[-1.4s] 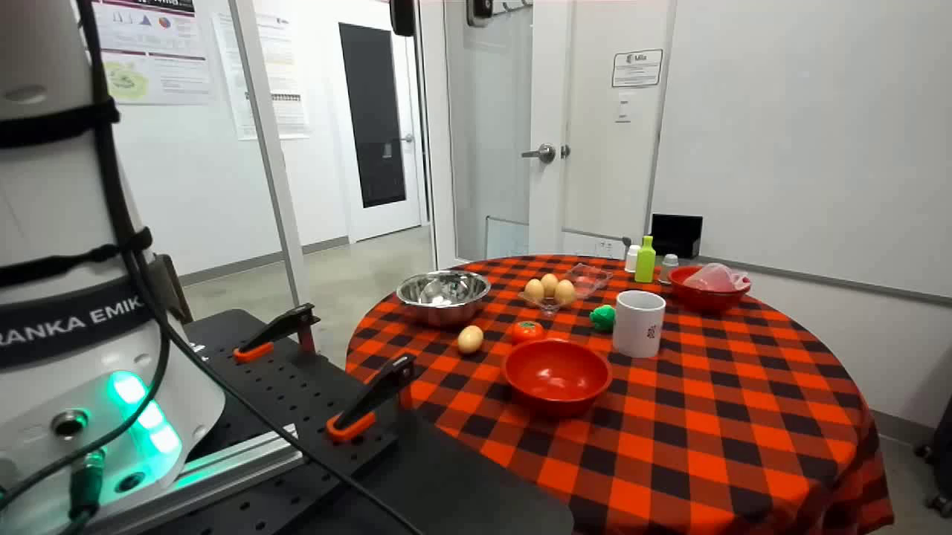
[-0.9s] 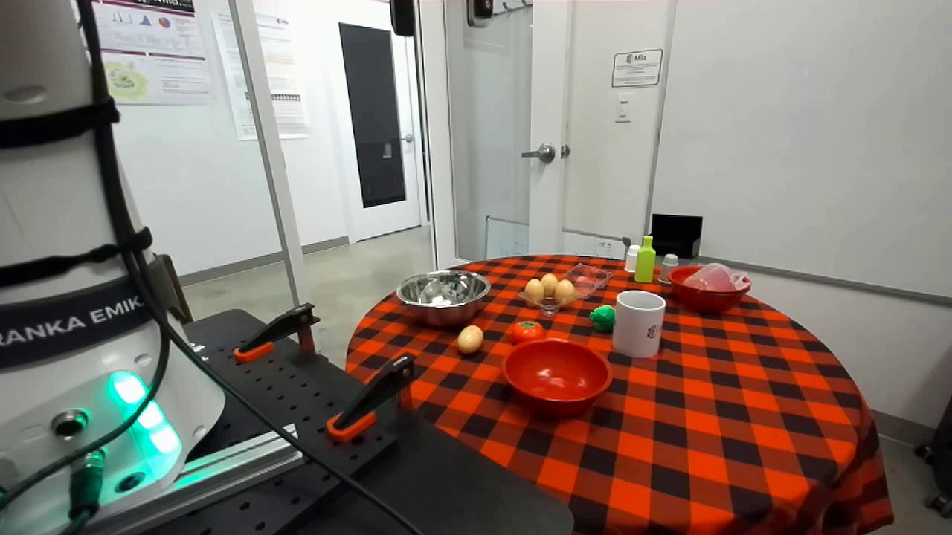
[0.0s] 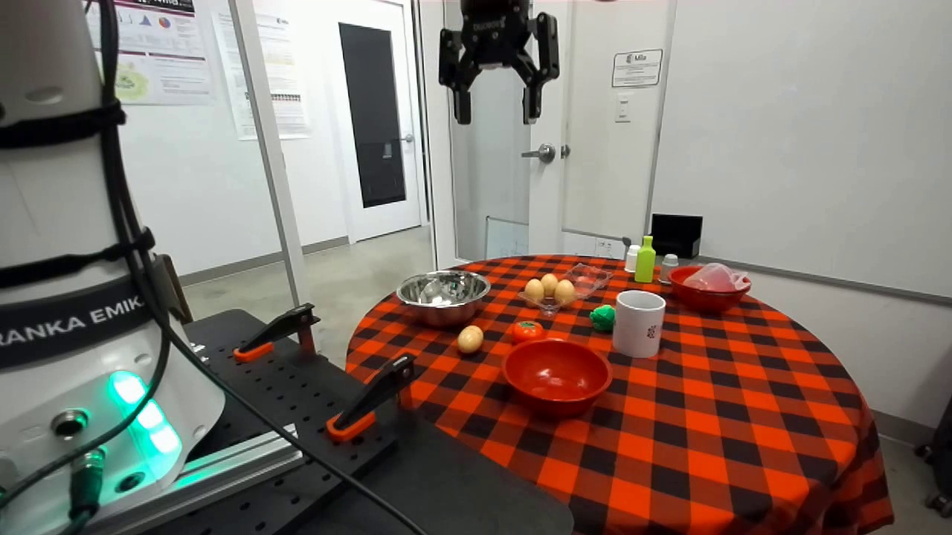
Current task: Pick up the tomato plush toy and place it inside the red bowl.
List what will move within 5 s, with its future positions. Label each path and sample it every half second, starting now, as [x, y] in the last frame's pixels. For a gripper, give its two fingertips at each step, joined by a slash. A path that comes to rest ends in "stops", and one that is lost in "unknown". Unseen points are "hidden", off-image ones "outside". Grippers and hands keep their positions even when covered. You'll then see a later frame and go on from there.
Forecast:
red tomato plush toy: [527, 333] [527, 333] [527, 333] [527, 333] [527, 333] [527, 333] [527, 333] [528, 333] [530, 333] [547, 326] [556, 321]
gripper: [532, 125]/[470, 126] [528, 194]/[474, 186] [512, 252]/[463, 241] [522, 287]/[476, 274] [541, 309]/[495, 299] [547, 319]/[502, 310] [551, 328]/[506, 320] [548, 340]/[507, 333] [544, 346]/[514, 340] [566, 341]/[535, 336] [580, 329]/[546, 323]

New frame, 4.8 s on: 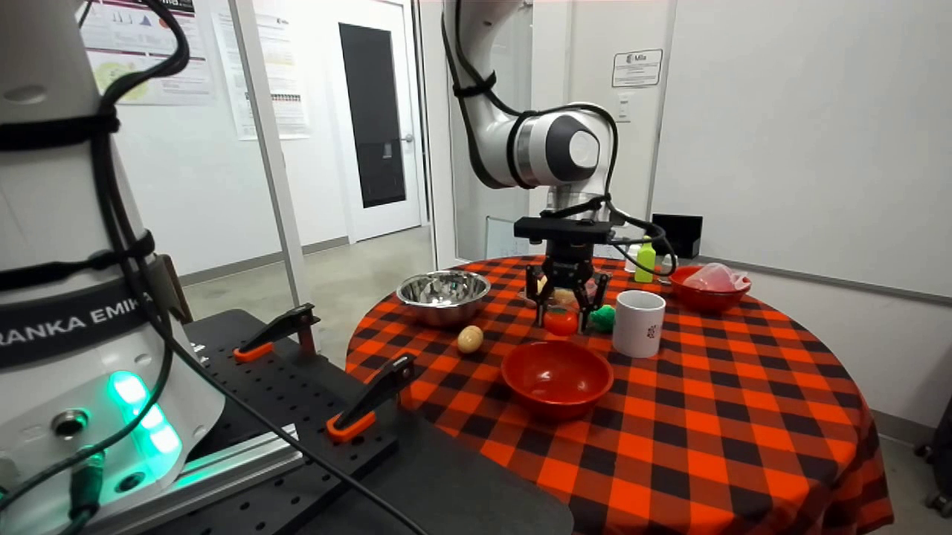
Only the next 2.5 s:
red tomato plush toy: [561, 321] [550, 321] [536, 349] [530, 372] [538, 381] [538, 382]
gripper: [579, 334]/[545, 328] [571, 333]/[536, 325] [550, 371]/[518, 356] [546, 392]/[516, 375] [558, 399]/[524, 379] [564, 389]/[522, 365]

